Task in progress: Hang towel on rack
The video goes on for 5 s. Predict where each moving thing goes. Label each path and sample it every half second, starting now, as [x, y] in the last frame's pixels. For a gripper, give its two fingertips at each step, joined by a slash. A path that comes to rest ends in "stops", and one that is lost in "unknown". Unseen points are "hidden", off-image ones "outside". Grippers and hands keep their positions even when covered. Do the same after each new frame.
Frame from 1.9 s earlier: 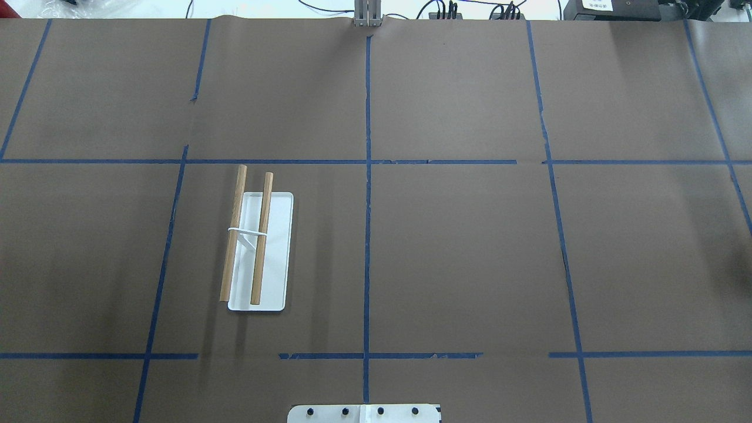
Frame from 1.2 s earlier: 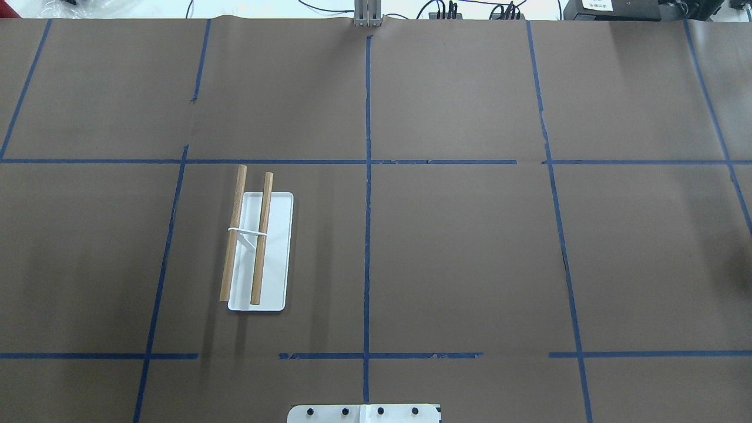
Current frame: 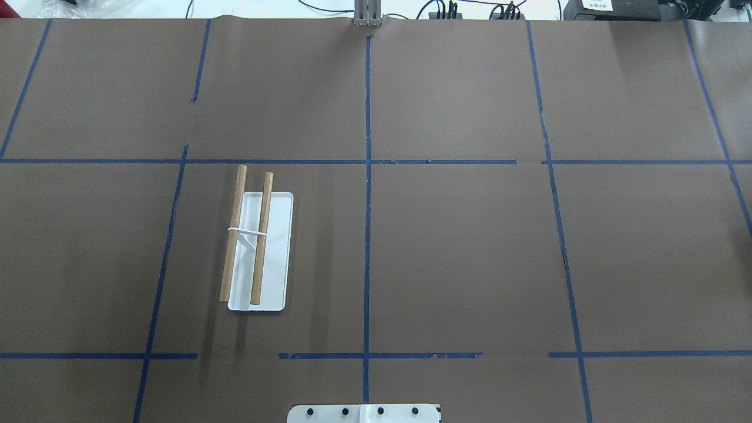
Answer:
purple towel: hidden hidden hidden hidden [750, 194] [745, 94] [631, 50] [495, 71] [402, 111] [363, 126] [350, 129]
robot's left gripper: outside outside outside outside outside outside outside/[37, 70] [76, 75]/[112, 73] [191, 93]/[226, 79] [251, 115]/[281, 87] [311, 126]/[339, 86]
robot's right gripper: outside outside outside outside outside outside [656, 24]/[658, 24] [510, 56]/[512, 55] [419, 116]/[421, 115] [376, 133]/[378, 132] [371, 133]/[374, 132]

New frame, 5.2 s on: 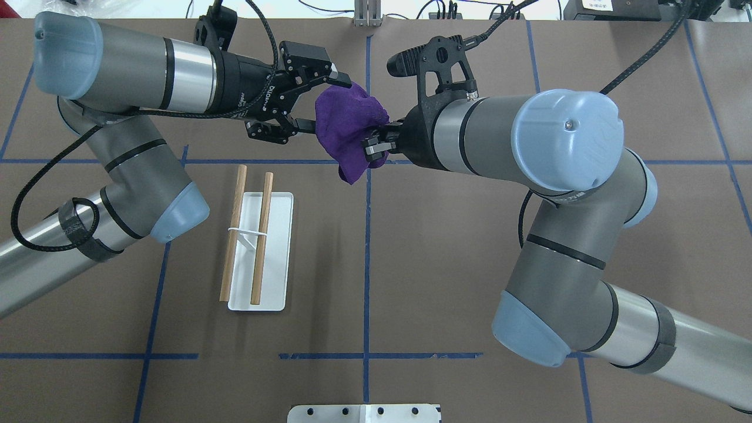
purple towel: [349, 129] [346, 131] [348, 138] [337, 132] [334, 132] [336, 135] [334, 147] [328, 191] [307, 218] [276, 214] [248, 207]
robot's left gripper: [321, 126]/[349, 85] [325, 124]/[351, 85] [341, 109]/[345, 103] [343, 106]/[343, 105] [342, 105]/[343, 104] [342, 105]/[343, 104] [338, 111]/[339, 110] [338, 160]/[339, 159] [303, 187]/[304, 186] [246, 183]/[248, 182] [195, 188]/[196, 188]
robot's right gripper: [370, 133]/[372, 132] [368, 135]/[370, 134] [366, 137]/[369, 136] [353, 146]/[390, 132] [356, 151]/[405, 132] [407, 161]/[453, 143] [497, 135]/[543, 126] [582, 120]/[631, 108] [666, 131]/[717, 112] [677, 134]/[728, 115] [675, 133]/[726, 114]

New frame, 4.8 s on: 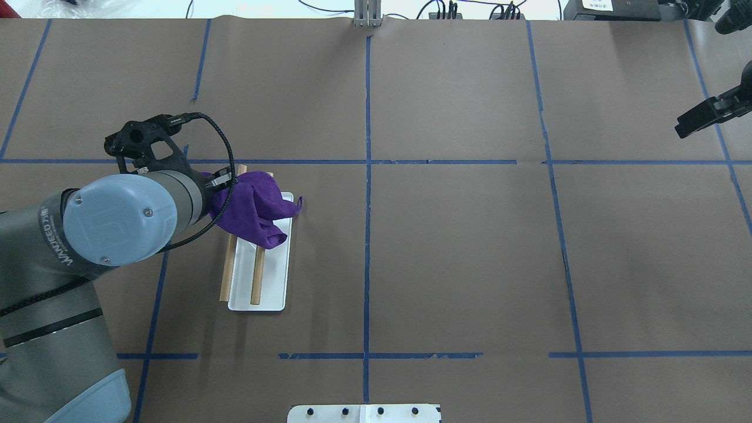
robot's left gripper: [207, 187]/[209, 186] [185, 192]/[186, 191] [183, 195]/[192, 192] [166, 201]/[210, 186] [155, 185]/[209, 172] [104, 129]/[165, 128] [16, 78]/[81, 96] outside outside outside outside
robot's right gripper: [676, 134]/[727, 114] [675, 133]/[726, 113] [675, 132]/[726, 114] [675, 132]/[726, 114] [675, 132]/[726, 114] [695, 134]/[748, 118] outside outside outside outside outside

